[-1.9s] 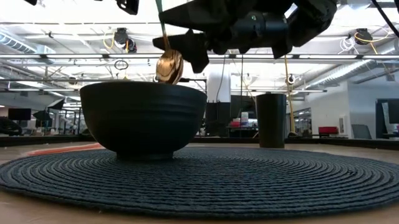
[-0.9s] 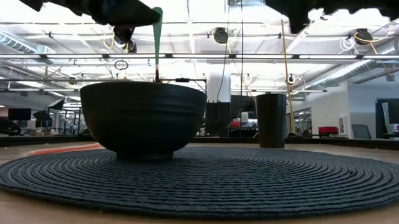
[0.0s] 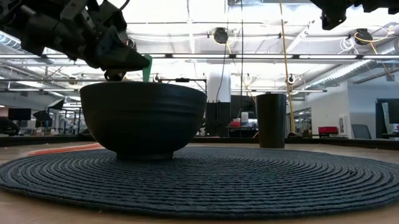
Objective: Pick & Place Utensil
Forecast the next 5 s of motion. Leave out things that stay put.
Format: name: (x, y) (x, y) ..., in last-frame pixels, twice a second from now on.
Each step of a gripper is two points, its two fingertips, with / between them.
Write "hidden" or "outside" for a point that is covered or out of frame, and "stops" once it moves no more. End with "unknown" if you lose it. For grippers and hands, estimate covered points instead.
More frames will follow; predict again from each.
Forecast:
copper spoon with green handle: (145, 103) (144, 107) (144, 108) (143, 114) hidden hidden hidden hidden hidden hidden hidden
robot's left gripper: (150, 63)/(149, 62) (150, 70)/(150, 69) (150, 71)/(150, 70) (150, 77)/(150, 72) (151, 77)/(150, 72) (129, 57)/(126, 51) (53, 39)/(42, 28) outside outside outside outside
robot's right gripper: outside outside outside/(298, 3) outside/(298, 3) outside/(298, 3) outside/(298, 4) outside/(298, 4) outside/(301, 14) outside/(301, 10) outside/(310, 3) outside

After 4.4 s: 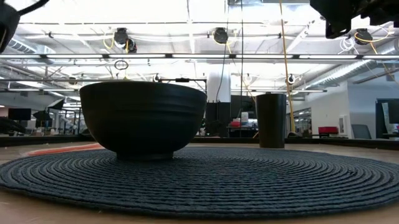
robot's right gripper: outside/(307, 6) outside outside outside outside/(345, 4) outside/(345, 14) (398, 4)/(345, 19) (398, 22)/(347, 33) (398, 22)/(347, 33) outside/(350, 56) outside/(354, 35)

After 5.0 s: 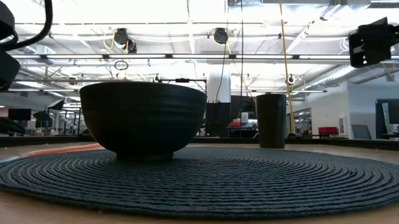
orange plastic utensil: (70, 149) (70, 149) (70, 149) (70, 149) (70, 149) (75, 146) (79, 144) stops
robot's right gripper: outside/(354, 35) outside/(378, 23) outside outside outside outside/(395, 7) outside/(395, 9) outside/(395, 9) outside/(395, 9) outside/(395, 10) outside/(396, 17)

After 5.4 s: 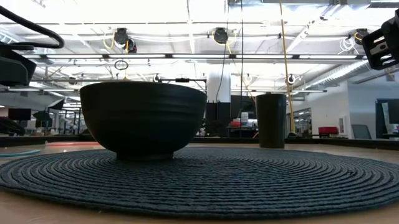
fork with teal handle: (5, 155) (7, 152) (8, 148) hidden hidden (116, 20) (143, 8) (149, 15) (155, 36) (159, 70) (157, 91)
robot's left gripper: outside outside outside outside (73, 42)/(73, 42) (125, 17)/(125, 17) (151, 3)/(151, 3) (153, 4)/(153, 4) (160, 30)/(160, 30) (164, 71)/(164, 71) (162, 87)/(162, 87)
robot's right gripper: outside/(396, 17) outside/(395, 17) outside/(388, 20) outside/(388, 21) outside/(384, 21) outside/(381, 14) outside/(381, 14) outside/(381, 14) outside/(382, 16) outside/(382, 20) outside/(382, 20)

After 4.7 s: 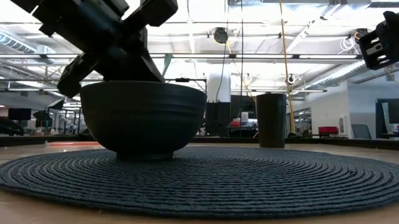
fork with teal handle: (159, 85) (156, 95) hidden hidden hidden hidden hidden hidden hidden hidden hidden
robot's left gripper: (163, 83)/(163, 83) (162, 92)/(162, 92) (157, 101)/(159, 100) (154, 104)/(162, 99) (159, 68)/(165, 64) (137, 22)/(141, 19) (110, 25)/(113, 25) (99, 18)/(101, 18) outside (122, 9)/(121, 7) (115, 32)/(114, 30)
robot's right gripper: outside/(382, 20) outside/(382, 21) outside/(382, 20) outside/(382, 20) outside/(382, 20) outside/(381, 21) (371, 5)/(334, 31) (291, 16)/(279, 29) (280, 7)/(273, 20) (262, 28)/(262, 34) (269, 71)/(270, 74)

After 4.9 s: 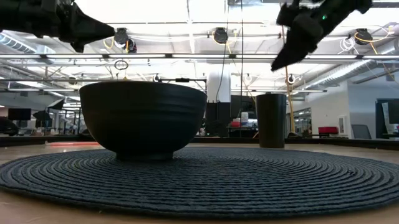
robot's left gripper: (115, 32)/(114, 29) (115, 36)/(114, 33) (114, 43)/(113, 41) (114, 43)/(113, 41) (114, 43)/(113, 41) (114, 44)/(113, 42) (114, 45)/(113, 43) stops
robot's right gripper: (268, 66)/(269, 70) (266, 79)/(271, 82) (265, 93)/(270, 96) (269, 98)/(273, 100) (273, 106)/(277, 108) (270, 101)/(273, 102) (270, 99)/(273, 100) (269, 98)/(272, 100) (268, 101)/(271, 103) (269, 102)/(270, 102) (268, 102)/(268, 102)

